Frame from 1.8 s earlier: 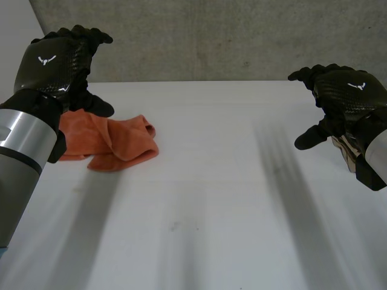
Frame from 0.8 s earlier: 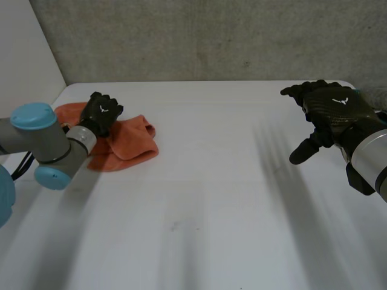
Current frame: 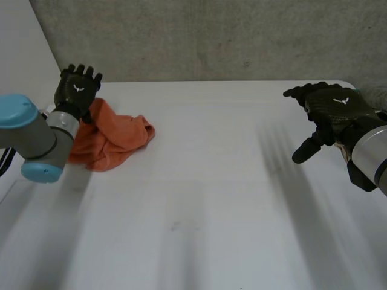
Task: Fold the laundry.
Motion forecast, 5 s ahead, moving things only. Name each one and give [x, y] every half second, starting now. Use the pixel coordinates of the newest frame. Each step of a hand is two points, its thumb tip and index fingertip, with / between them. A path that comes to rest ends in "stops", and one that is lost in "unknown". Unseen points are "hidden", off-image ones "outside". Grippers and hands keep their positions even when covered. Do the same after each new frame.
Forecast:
orange towel: [104, 135] [103, 93] [133, 51] [161, 104] [188, 157] [202, 96] [205, 93] [194, 171] [189, 174] stops
left robot hand: [90, 122]/[100, 76] outside outside outside [180, 157]/[206, 115] outside outside [137, 166]/[152, 113] [130, 147]/[148, 113] [129, 165]/[146, 138] [125, 164]/[144, 134]
right robot hand: [295, 159]/[285, 94] [302, 154]/[292, 90] [319, 141]/[314, 76] [286, 177]/[277, 117] [253, 213]/[241, 157] [259, 102]/[250, 75] [262, 92]/[247, 67] [262, 210]/[239, 156] [279, 215]/[263, 161] [284, 223]/[267, 172] [289, 218]/[272, 167]

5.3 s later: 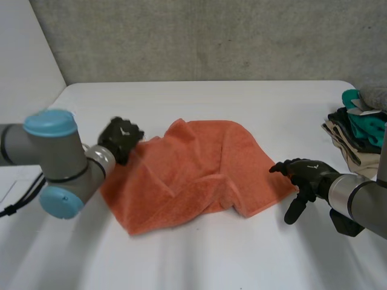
orange towel: [189, 174] [189, 174] [189, 174] [189, 174] [189, 174] [189, 174] [189, 173] [187, 157] [178, 121] [204, 110] [240, 105]
left robot hand: [123, 163]/[142, 135] [123, 169]/[146, 129] [129, 175]/[147, 144] [126, 170]/[147, 135] [122, 159]/[142, 128] [126, 176]/[149, 141] [129, 173]/[147, 145] [103, 114]/[115, 91] [52, 67]/[53, 51] [55, 66]/[53, 33] [73, 74]/[70, 19]
right robot hand: [288, 221]/[271, 170] [279, 225]/[261, 174] [281, 229]/[264, 179] [284, 225]/[266, 175] [286, 223]/[268, 173] [280, 227]/[263, 178] [283, 224]/[265, 174] [246, 226]/[242, 176] [322, 107]/[312, 85] [328, 82]/[317, 67] [310, 87]/[299, 73]

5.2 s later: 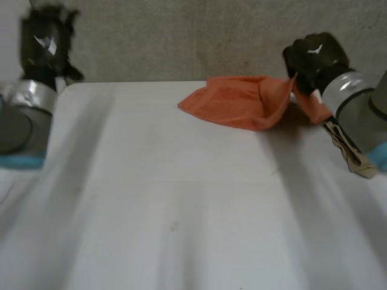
orange towel: [254, 103] [246, 122] [213, 118] [166, 108] [160, 49] [155, 85] [120, 100] [112, 105] [141, 120] [178, 137] [183, 92]
left robot hand: [80, 77]/[76, 13] [136, 123]/[137, 90] [109, 92]/[108, 78] [50, 40]/[49, 25] outside [68, 94]/[72, 76] [51, 36]/[58, 18] outside outside outside [74, 109]/[83, 91]
right robot hand: [302, 89]/[291, 76] [304, 53]/[289, 36] [327, 44]/[311, 29] [325, 83]/[313, 70] outside [283, 146]/[266, 98] [225, 165]/[222, 116] [194, 178]/[195, 130] [232, 157]/[230, 121] [286, 128]/[277, 106] [319, 66]/[308, 59]

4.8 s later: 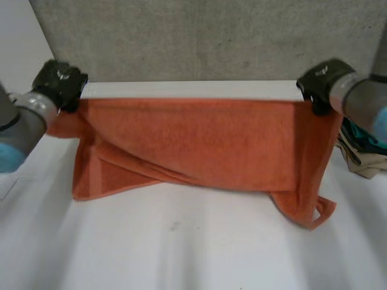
orange towel: [200, 148] [157, 9] [189, 139] [200, 158] [212, 177] [212, 180] [209, 179] [206, 179] [206, 180] [216, 180] [233, 181]
left robot hand: [74, 109]/[83, 91] outside [67, 168]/[80, 148] [92, 148]/[106, 127] [117, 129]/[131, 107] [110, 129]/[126, 102] [95, 135]/[114, 100] [90, 116]/[104, 71] [97, 118]/[112, 67] [101, 120]/[116, 67] [102, 120]/[117, 64]
right robot hand: [319, 111]/[306, 98] [320, 0]/[311, 0] [307, 174]/[290, 160] [312, 173]/[298, 157] [316, 172]/[305, 153] [316, 202]/[301, 167] [314, 241]/[294, 186] [319, 254]/[298, 193] [345, 246]/[328, 202] outside outside

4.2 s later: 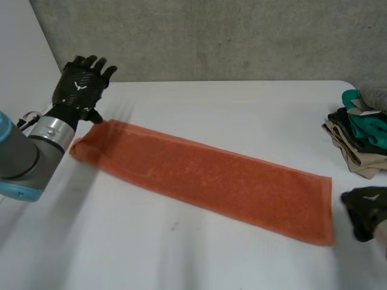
orange towel: [206, 180] [223, 180] [240, 181] [257, 186] [222, 184] [193, 182] [193, 182] [193, 183] [198, 185] [202, 187] [218, 191]
left robot hand: [100, 120]/[115, 68] [101, 120]/[116, 66] [103, 120]/[118, 64] [102, 120]/[117, 61] [107, 116]/[120, 56] [123, 120]/[138, 59] [165, 167]/[186, 116] [155, 157]/[174, 103] [141, 167]/[149, 117] [198, 185]/[217, 125] [173, 172]/[188, 110]
right robot hand: [362, 237]/[346, 204] outside outside outside outside [195, 194]/[170, 148] [239, 218]/[224, 176] [249, 216]/[233, 183] [263, 216]/[245, 185] [271, 221]/[251, 188] [291, 216]/[271, 185]

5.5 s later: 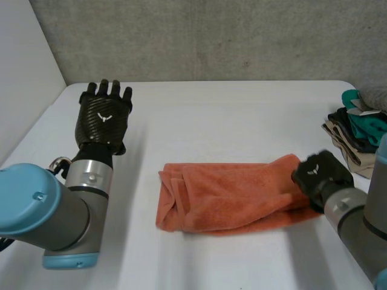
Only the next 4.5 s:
orange towel: [237, 196] [213, 198] [204, 199] [202, 199] [199, 194] [198, 186] [197, 157] [372, 3] [386, 86] [386, 83]
left robot hand: [123, 151]/[129, 89] [138, 132]/[145, 65] [178, 167]/[186, 106] [180, 194]/[190, 140] [173, 188]/[197, 133] [184, 178]/[230, 123] [195, 166]/[253, 101] [189, 108]/[243, 17] [198, 143]/[250, 66] [201, 140]/[256, 59]
right robot hand: [316, 208]/[295, 179] [252, 191]/[232, 138] [232, 194]/[222, 139] [235, 208]/[225, 156] [227, 212]/[211, 164] [214, 209]/[195, 169] [210, 178]/[193, 145] outside outside outside

